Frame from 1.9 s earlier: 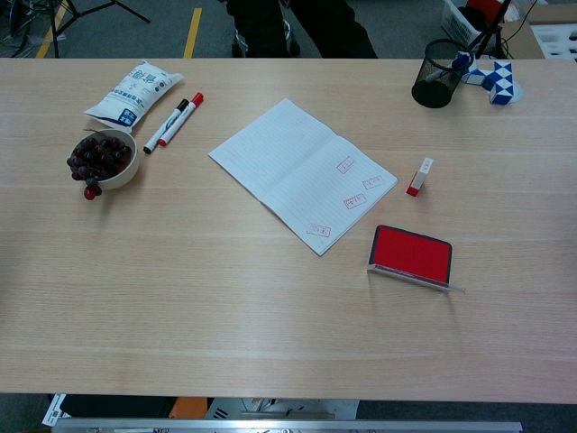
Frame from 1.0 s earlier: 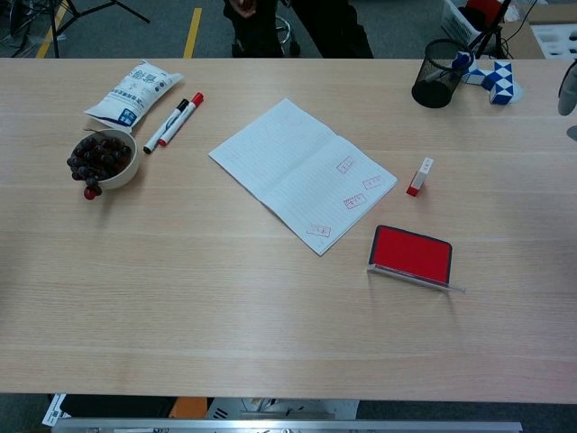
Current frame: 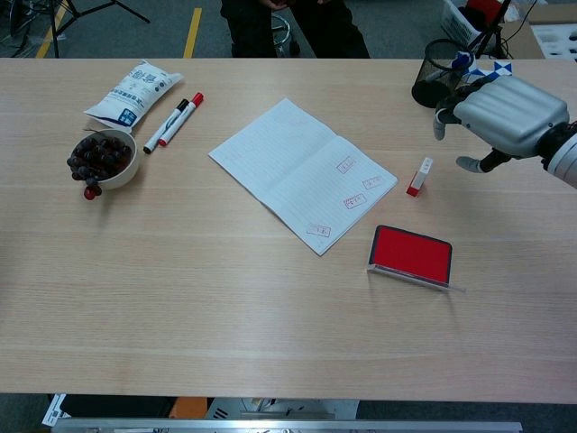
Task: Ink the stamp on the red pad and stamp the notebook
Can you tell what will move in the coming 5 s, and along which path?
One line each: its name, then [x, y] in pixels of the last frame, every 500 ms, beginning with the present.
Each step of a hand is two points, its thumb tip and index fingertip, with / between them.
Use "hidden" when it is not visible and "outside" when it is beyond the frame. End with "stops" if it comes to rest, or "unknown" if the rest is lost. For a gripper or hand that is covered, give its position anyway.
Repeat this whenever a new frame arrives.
white and red stamp: [419, 178] [419, 178] [417, 177] [415, 177] [415, 177] [414, 177] [412, 176] [419, 202] [418, 227] [414, 240] [410, 244]
silver robot hand: [459, 161]/[439, 137] [440, 174]/[421, 152] [426, 173]/[409, 153] [426, 179]/[410, 159] [425, 180]/[411, 162] [420, 178]/[413, 165] [417, 178]/[413, 167] [426, 203]/[420, 195] [425, 228]/[418, 221] [420, 240]/[413, 233] [417, 244]/[408, 235]

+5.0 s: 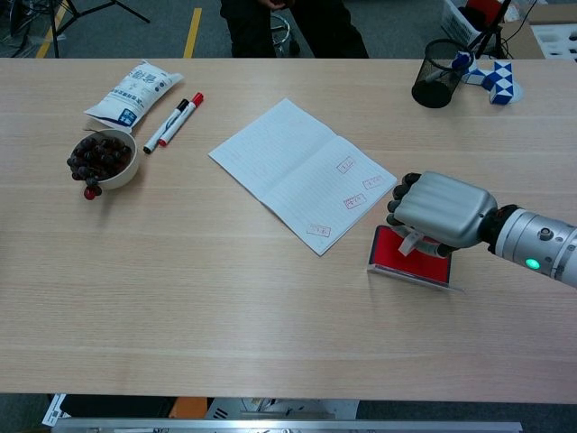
white and red stamp: [410, 244] [409, 244] [410, 244] [398, 218] [364, 191] [334, 194] [321, 196] [317, 198] [314, 199] stops
silver robot hand: [417, 244]/[408, 235] [415, 244]/[407, 236] [415, 246]/[407, 238] [404, 220]/[396, 210] [370, 193]/[361, 182] [339, 196]/[329, 185] [326, 196]/[316, 185] [323, 198]/[311, 189] [320, 201]/[308, 192] stops
human hand on the right: outside outside [288, 1]/[289, 7] [289, 2]/[288, 9] [289, 1]/[290, 7] [301, 4]/[305, 14] [303, 5]/[305, 15] [304, 6]/[303, 17] [302, 6]/[301, 16] [290, 5]/[288, 13] [292, 6]/[287, 15]

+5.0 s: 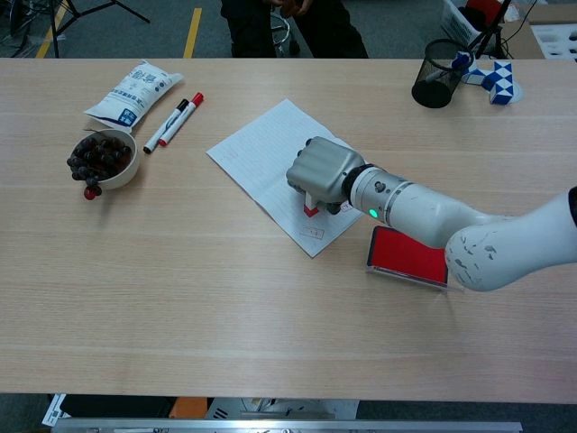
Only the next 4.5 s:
white and red stamp: [311, 200] [311, 200] [337, 168] [407, 162] [435, 168] [427, 172] [427, 175] stops
silver robot hand: [316, 203]/[305, 194] [316, 203]/[305, 194] [343, 171]/[332, 160] [411, 166]/[401, 155] [438, 171]/[428, 160] [432, 176]/[423, 165] [432, 181]/[423, 169] [436, 178]/[416, 154] [475, 153]/[447, 114] [528, 122]/[506, 78]
human hand on the right: [292, 6]/[287, 15] [294, 6]/[291, 16] [296, 2]/[296, 9] [292, 3]/[293, 11] [292, 3]/[293, 11] [291, 1]/[292, 5] [290, 1]/[292, 5] [291, 2]/[290, 9] [294, 5]/[291, 15] [298, 8]/[294, 19]

